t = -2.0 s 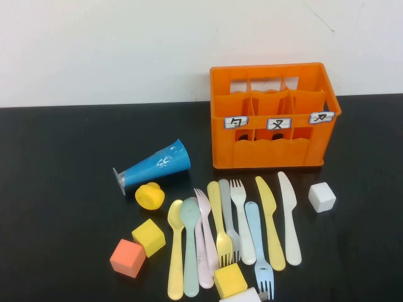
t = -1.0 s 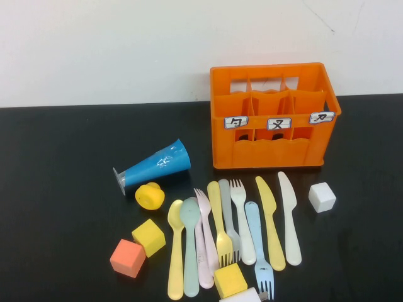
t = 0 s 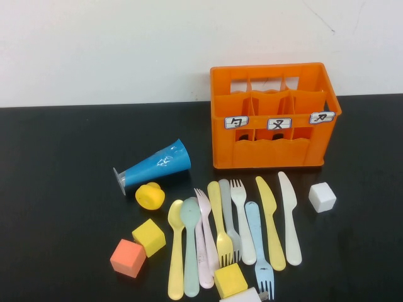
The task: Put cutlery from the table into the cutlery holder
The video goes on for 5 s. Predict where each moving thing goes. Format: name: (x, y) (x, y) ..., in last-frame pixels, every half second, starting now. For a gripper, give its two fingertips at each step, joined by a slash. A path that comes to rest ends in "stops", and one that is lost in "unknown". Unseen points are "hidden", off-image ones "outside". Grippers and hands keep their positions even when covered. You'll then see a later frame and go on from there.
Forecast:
white plastic knife: (290, 218) (290, 218) (290, 218) (290, 218) (290, 218) (290, 218) (293, 220) (291, 218) (284, 197) (303, 133) (326, 88)
robot's right gripper: outside outside outside (320, 225)/(330, 221) (287, 224)/(310, 218) (281, 223)/(300, 219) (289, 225)/(298, 223) (286, 232)/(302, 227) (278, 203)/(286, 201) (284, 169)/(292, 168) (340, 80)/(350, 79)

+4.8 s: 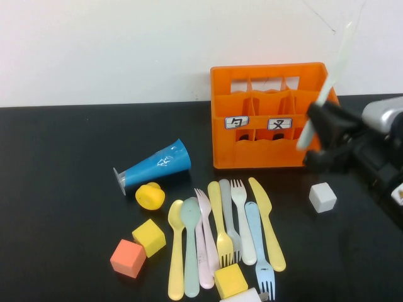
white plastic knife: (327, 86) (325, 91) (323, 96) (322, 101) stops
light blue plastic fork: (259, 250) (259, 250) (259, 250) (259, 250) (259, 250) (259, 250) (259, 250) (259, 250) (260, 251) (257, 252) (266, 256)
yellow plastic knife: (267, 224) (267, 224) (267, 224) (267, 224) (267, 224) (267, 224) (267, 224) (267, 224) (266, 224) (260, 229) (265, 232)
white plastic fork: (243, 221) (243, 221) (243, 221) (243, 221) (243, 221) (243, 221) (243, 221) (243, 221) (243, 221) (237, 223) (235, 224)
robot's right gripper: (314, 109)/(323, 107) (328, 61)/(338, 60) (307, 80)/(319, 78) (311, 65)/(326, 61) (340, 158)/(353, 151) (321, 249)/(336, 239) (245, 248)/(265, 234) (254, 235)/(276, 225) (248, 228)/(268, 219) (244, 241)/(261, 233) (257, 249)/(274, 239)

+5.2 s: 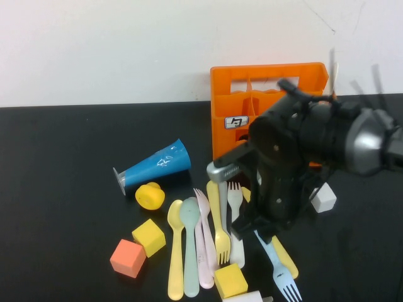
light blue plastic fork: (274, 259) (274, 259) (271, 260) (272, 250) (271, 246) (271, 245) (271, 245) (270, 245) (269, 245) (274, 228) (287, 145)
yellow plastic knife: (271, 233) (271, 233) (279, 232) (284, 226) (284, 226) (284, 226) (284, 226) (284, 226) (284, 226) stops
robot's right gripper: (264, 238)/(280, 227) (249, 239)/(265, 227) (256, 246)/(270, 235) (258, 245)/(266, 239) (250, 196)/(250, 195) (266, 192)/(266, 192) (271, 242)/(285, 222) (252, 251)/(264, 233) (259, 246)/(268, 235) (263, 247)/(268, 241) (266, 203)/(273, 198)

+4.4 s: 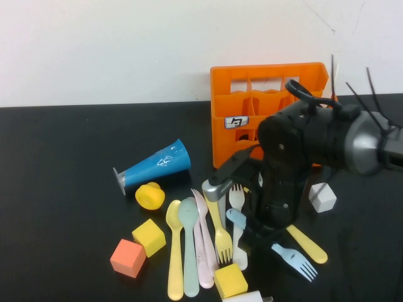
light blue plastic fork: (271, 245) (284, 162) (297, 79) (305, 19) (288, 51) (271, 83) (258, 109) stops
robot's right gripper: (261, 245)/(267, 238) (267, 221)/(274, 216) (283, 96)/(293, 92) (287, 39)/(297, 36) (264, 75)/(272, 72) (261, 77)/(272, 73) (268, 65)/(286, 60) (374, 53)/(374, 53) outside outside outside

